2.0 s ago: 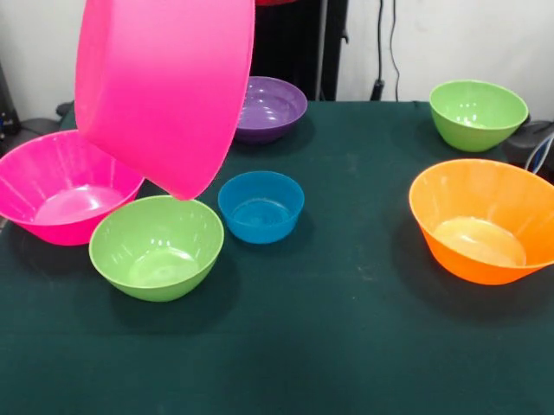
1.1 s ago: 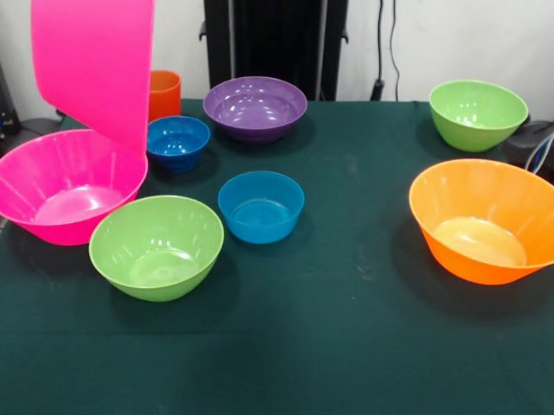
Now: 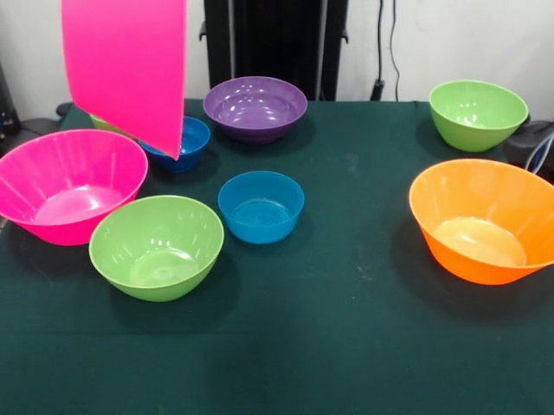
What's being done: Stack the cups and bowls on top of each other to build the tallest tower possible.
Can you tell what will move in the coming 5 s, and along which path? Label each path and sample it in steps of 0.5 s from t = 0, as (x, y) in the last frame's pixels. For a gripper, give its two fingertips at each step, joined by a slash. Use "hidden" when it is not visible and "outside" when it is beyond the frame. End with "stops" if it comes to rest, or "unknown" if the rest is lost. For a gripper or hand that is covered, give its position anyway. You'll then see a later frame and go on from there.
large pink bowl: (127, 40) (158, 39) (173, 41) (182, 45) (192, 55) (191, 73) (202, 97) (212, 117) (208, 123) (192, 118) (190, 117)
gripper: outside outside outside outside outside outside (191, 3)/(191, 3) (209, 44)/(209, 44) (210, 53)/(210, 53) (197, 46)/(197, 46) (192, 44)/(192, 44)

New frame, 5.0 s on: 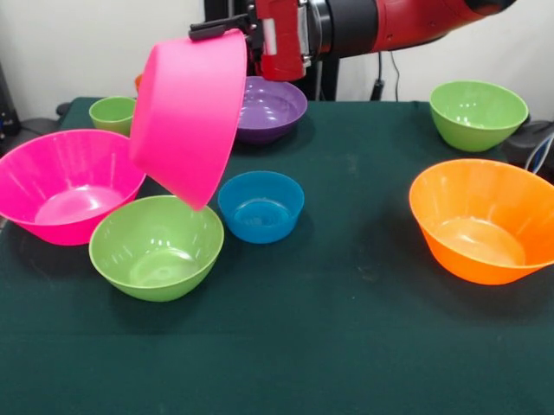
large pink bowl: (190, 117) (203, 118) (211, 123) (212, 128) (215, 136) (221, 152) (230, 175) (241, 196) (251, 214) (255, 219) (267, 220)
gripper: (193, 44)/(193, 44) (205, 44)/(205, 44) (215, 50)/(215, 50) (216, 51)/(216, 51) (219, 56)/(219, 56) (224, 71)/(224, 71) (233, 98)/(233, 98) (244, 128)/(244, 128) (249, 140)/(249, 140) (255, 144)/(255, 144) (266, 148)/(266, 148)

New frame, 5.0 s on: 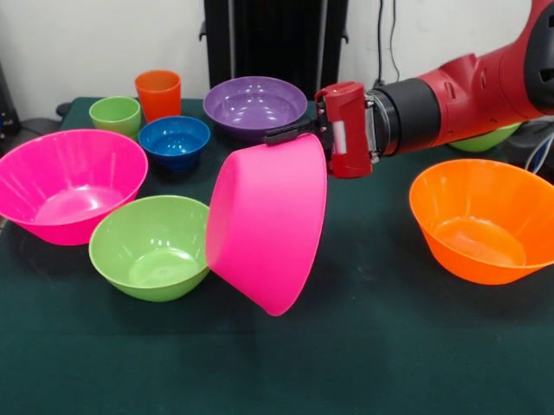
large pink bowl: (267, 220) (264, 220) (265, 221) (268, 227) (268, 227) (269, 226) (273, 229) (300, 225) (299, 225) (299, 222) (299, 219)
gripper: (266, 148)/(266, 148) (265, 146)/(265, 146) (266, 148)/(266, 148) (271, 154)/(271, 154) (274, 153)/(274, 153) (278, 150)/(278, 150) (282, 154)/(282, 154) (282, 170)/(284, 132) (283, 169)/(284, 130) (283, 167)/(285, 129) (287, 166)/(288, 128)

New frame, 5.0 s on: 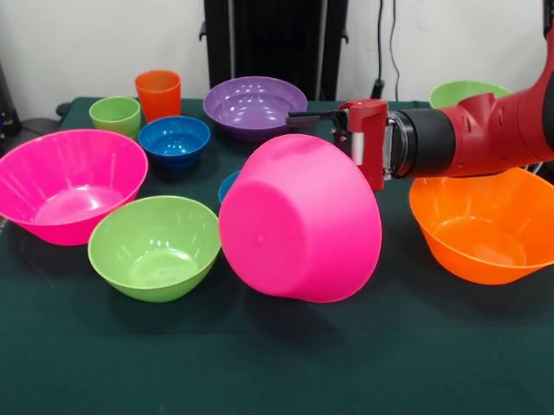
large pink bowl: (299, 219) (230, 333) (26, 393) (107, 375) (135, 373) stops
gripper: (287, 166)/(288, 128) (302, 149)/(304, 114) (322, 146)/(324, 114) (332, 144)/(334, 112) (353, 122)/(343, 77) (434, 67)/(386, 20) outside outside outside outside outside

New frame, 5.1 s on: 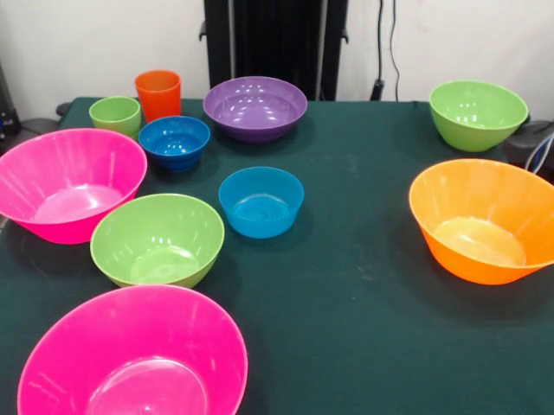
gripper: outside outside outside outside outside (294, 34)/(248, 37) (310, 95)/(268, 102) (326, 153)/(286, 161) (325, 202)/(285, 212) (294, 221)/(252, 232) (274, 237)/(229, 250)

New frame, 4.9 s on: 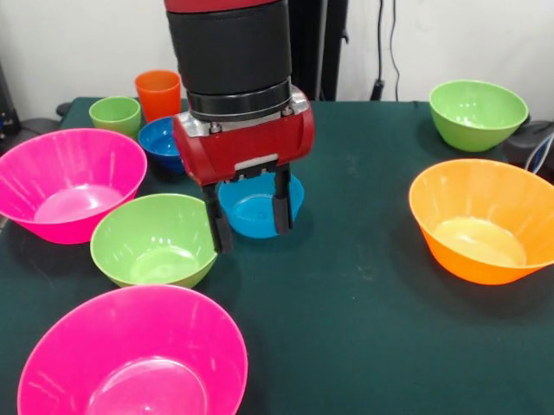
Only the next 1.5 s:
gripper: (278, 231)/(234, 243) (278, 259)/(232, 276) (302, 289)/(258, 310) (287, 306)/(243, 329)

